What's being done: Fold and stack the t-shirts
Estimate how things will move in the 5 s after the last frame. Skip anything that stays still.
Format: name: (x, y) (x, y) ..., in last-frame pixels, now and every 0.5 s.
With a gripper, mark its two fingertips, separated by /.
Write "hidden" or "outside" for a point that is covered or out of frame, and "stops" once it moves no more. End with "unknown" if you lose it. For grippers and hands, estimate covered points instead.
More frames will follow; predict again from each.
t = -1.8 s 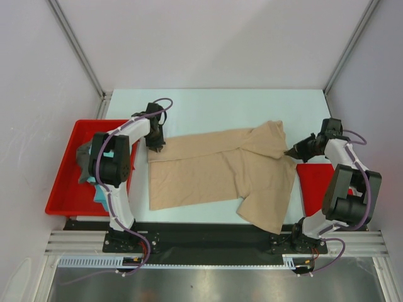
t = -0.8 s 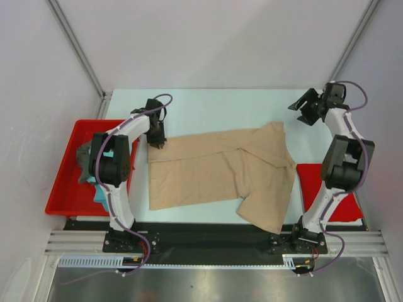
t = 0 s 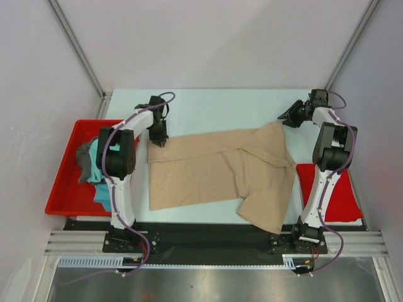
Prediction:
tan t-shirt: (229, 171) (229, 171) (229, 166) (229, 159) stops
robot's left gripper: (162, 146)/(163, 146) (160, 146)/(162, 146) (160, 146)/(162, 146) (161, 141)/(162, 141) (154, 142)/(160, 141) (158, 146)/(163, 145) (160, 147)/(165, 146) (160, 147)/(164, 146) (157, 154)/(164, 153) (154, 156)/(163, 155) (154, 155)/(163, 155)
robot's right gripper: (279, 119)/(282, 122) (286, 125)/(286, 125) (289, 117)/(289, 117) (287, 101)/(288, 103) (291, 103)/(298, 111) (276, 131)/(286, 141) (281, 138)/(289, 144) (283, 140)/(289, 145) (281, 140)/(286, 145) (280, 141)/(285, 144) (273, 125)/(273, 125)

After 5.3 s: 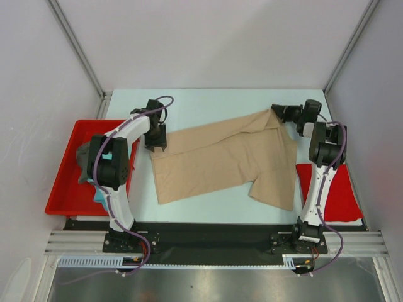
robot's right gripper: (273, 105)/(273, 107) (270, 109)/(274, 115) (260, 117)/(266, 122) (258, 117)/(262, 120) (257, 125)/(257, 125) (266, 126)/(266, 126) (270, 146)/(270, 146) (271, 145)/(274, 152) (274, 93)/(283, 100) (271, 103)/(279, 107) (273, 111)/(275, 112)

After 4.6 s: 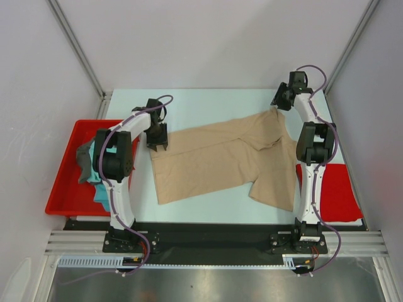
robot's left gripper: (157, 150)/(165, 149) (157, 150)/(165, 149) (157, 150)/(165, 149) (158, 150)/(166, 149) (163, 150)/(171, 150) (163, 150)/(171, 149) (163, 149)/(171, 149) (163, 149)/(171, 148) (163, 153)/(171, 152) (164, 147)/(171, 146) (161, 142)/(169, 141)
robot's right gripper: (272, 104)/(278, 107) (276, 111)/(277, 111) (284, 104)/(289, 109) (276, 118)/(283, 124) (276, 138)/(280, 145) (275, 137)/(279, 143) (275, 139)/(277, 142) (276, 142)/(276, 142) (278, 148)/(278, 148) (276, 155)/(276, 155) (281, 113)/(291, 123)

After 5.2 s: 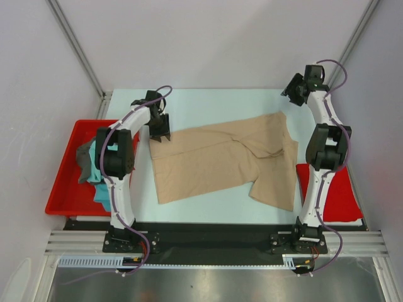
robot's left gripper: (162, 141)/(170, 140) (163, 143)/(170, 141) (162, 143)/(170, 141) (162, 143)/(170, 141) (162, 144)/(170, 142) (168, 151)/(176, 150) stops
robot's right gripper: (283, 95)/(291, 101) (278, 107)/(285, 111) (281, 113)/(282, 113) (283, 107)/(284, 107) (285, 109)/(293, 113) (267, 142)/(270, 143) (277, 146)/(283, 150) (285, 147)/(286, 149) (282, 147)/(282, 147) (282, 148)/(290, 153) (241, 139)/(252, 136)

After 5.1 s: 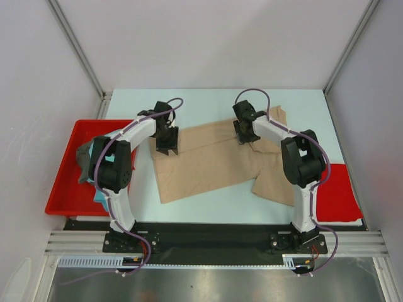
robot's left gripper: (169, 154)/(177, 154) (168, 153)/(176, 153) (168, 155)/(176, 154) (168, 154)/(176, 153) (168, 154)/(176, 153) (168, 154)/(176, 154) (168, 156)/(176, 155) (168, 155)/(176, 155) (167, 156)/(176, 155) (168, 143)/(177, 142) (162, 135)/(176, 134)
robot's right gripper: (245, 143)/(253, 141) (253, 142)/(255, 141) (266, 134)/(273, 132) (252, 139)/(256, 138) (249, 144)/(251, 144) (252, 148)/(256, 147) (254, 148)/(254, 148) (251, 148)/(254, 148) (249, 150)/(249, 150) (260, 126)/(273, 132) (277, 104)/(290, 109)

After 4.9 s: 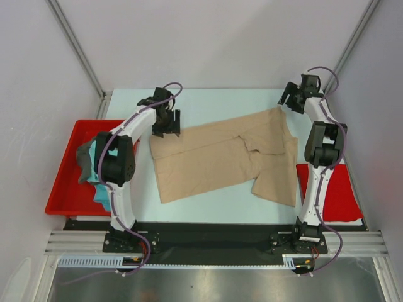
tan t-shirt: (230, 156) (230, 156) (230, 156) (230, 156) (230, 153) (229, 146) (227, 141) stops
robot's left gripper: (163, 136)/(178, 135) (150, 133)/(165, 133) (153, 135)/(164, 136) (160, 135)/(163, 135) (163, 133)/(163, 133) (156, 119)/(161, 119) (159, 114)/(176, 114) (162, 156)/(173, 156) (146, 179)/(154, 177) (150, 182)/(158, 178) (156, 179)/(156, 179)
robot's right gripper: (279, 103)/(292, 109) (273, 108)/(285, 113) (275, 111)/(285, 115) (275, 111)/(286, 115) (280, 111)/(280, 111) (276, 101)/(277, 102) (293, 97)/(305, 105) (267, 160)/(281, 166) (270, 171)/(283, 177) (273, 169)/(287, 175) (280, 172)/(291, 178)

